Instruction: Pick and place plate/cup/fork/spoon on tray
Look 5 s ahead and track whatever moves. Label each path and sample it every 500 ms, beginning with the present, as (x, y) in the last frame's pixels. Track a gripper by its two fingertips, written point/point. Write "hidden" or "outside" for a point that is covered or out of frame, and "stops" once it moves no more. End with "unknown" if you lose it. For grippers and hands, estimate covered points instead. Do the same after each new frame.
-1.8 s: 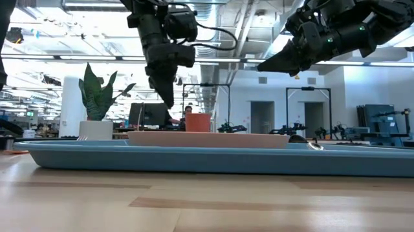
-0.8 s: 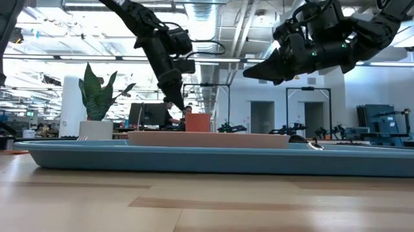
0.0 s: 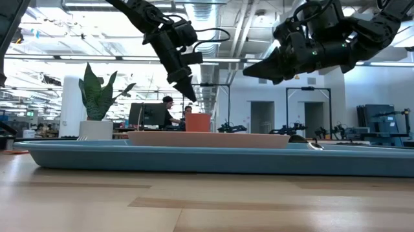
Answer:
orange cup: (198, 128) (197, 128) (192, 125) (176, 111) (146, 111) (143, 114) (146, 115) (146, 118) (146, 122) stops
robot's left gripper: (194, 99)/(194, 100) (196, 111)/(195, 113) (191, 120)/(191, 120) (177, 100)/(177, 100) (144, 94)/(144, 94) (149, 101)/(149, 101) (151, 100)/(151, 100) (149, 102)/(149, 102) (149, 108)/(149, 108) (150, 111)/(150, 111) (150, 112)/(150, 111)

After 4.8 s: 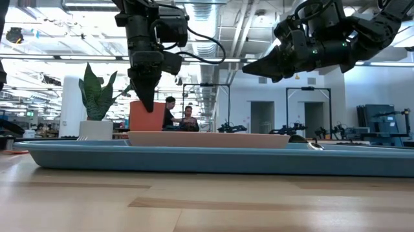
robot's left gripper: (150, 111)/(150, 111) (147, 108)/(148, 107) (152, 81)/(153, 79) (130, 74)/(130, 73) (115, 87)/(115, 87) (110, 92)/(111, 92) (85, 99)/(85, 99) (61, 110)/(61, 110) (58, 131)/(65, 130) (53, 145)/(61, 145) (54, 148)/(58, 147)
robot's right gripper: (244, 69)/(244, 69) (244, 69)/(244, 70) (245, 76)/(245, 76) (241, 107)/(241, 107) (239, 138)/(239, 138) (237, 135)/(237, 135) (239, 118)/(239, 118) (236, 114)/(236, 114) stops

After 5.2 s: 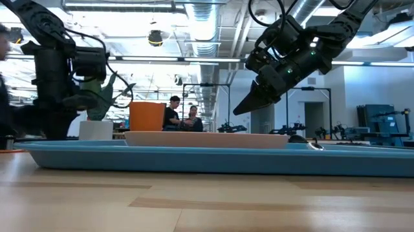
fork with orange handle: (41, 147) (69, 126) (100, 85) (132, 58) (152, 49) (157, 47) (161, 46) (165, 45) (166, 44) (199, 63) (254, 87)
robot's left gripper: (62, 146)/(62, 146) (81, 121)/(81, 121) (105, 77)/(106, 77) (134, 51)/(134, 51) (155, 47)/(155, 47) (156, 43)/(157, 43) (164, 44)/(164, 44) (167, 41)/(167, 40) (168, 40)/(168, 38) (155, 42)/(157, 37) (134, 28)/(134, 28)
robot's right gripper: (235, 112)/(235, 112) (234, 112)/(234, 112) (225, 98)/(225, 98) (198, 51)/(200, 54) (166, 49)/(173, 57) (162, 49)/(169, 56) (162, 50)/(168, 56) (165, 53)/(168, 56) (166, 54)/(166, 55) (190, 60)/(190, 60) (249, 90)/(249, 90)

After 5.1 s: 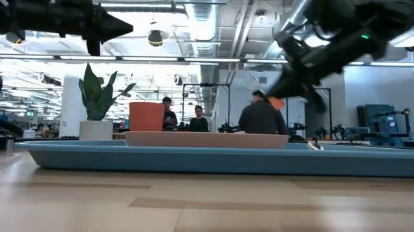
fork with orange handle: (265, 92) (310, 131) (316, 146) (322, 149) (322, 150) (320, 151) (314, 151) (306, 150) stops
robot's left gripper: (133, 28)/(133, 28) (133, 36)/(133, 36) (132, 37)/(132, 37) (132, 38)/(132, 38) (132, 37)/(132, 37) (132, 37)/(132, 37) (132, 37)/(132, 37) (132, 38)/(132, 38) (132, 38)/(132, 38) stops
robot's right gripper: (261, 97)/(261, 97) (306, 133)/(306, 133) (311, 151)/(311, 151) (315, 154)/(319, 159) (314, 154)/(321, 160) (309, 146)/(323, 160) (301, 139)/(315, 153) (302, 144)/(318, 156) (298, 131)/(308, 136) (299, 145)/(310, 147) (299, 149)/(308, 150)

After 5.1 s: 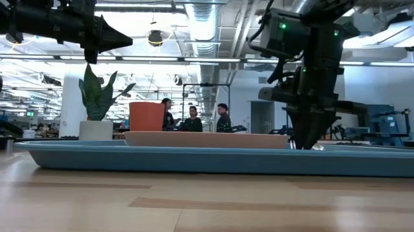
robot's right gripper: (300, 149)/(308, 150) (302, 156)/(310, 156) (301, 156)/(309, 156) (300, 155)/(307, 155) (300, 155)/(307, 155) (300, 155)/(308, 156) (298, 156)/(310, 156) (297, 151)/(316, 150) (297, 145)/(315, 144) (296, 133)/(310, 131) (281, 101)/(282, 101)

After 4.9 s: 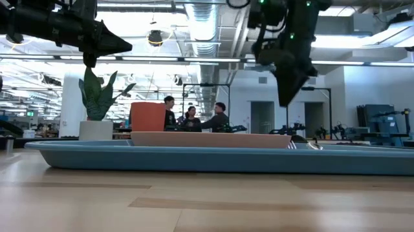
robot's left gripper: (132, 47)/(132, 47) (132, 47)/(132, 47) (131, 50)/(131, 50) (131, 51)/(131, 51) (131, 53)/(131, 53) (128, 52)/(128, 52) (126, 54)/(126, 54) (126, 50)/(126, 50) (126, 46)/(126, 46) (123, 48)/(123, 48) (116, 58)/(116, 58)
robot's right gripper: (284, 108)/(287, 108) (266, 113)/(266, 113) (276, 138)/(276, 138) (278, 144)/(278, 144) (274, 127)/(274, 127) (258, 80)/(258, 80) (283, 60)/(283, 60) (305, 59)/(304, 60) (308, 57)/(308, 57) (313, 55)/(313, 55) (316, 57)/(316, 57)

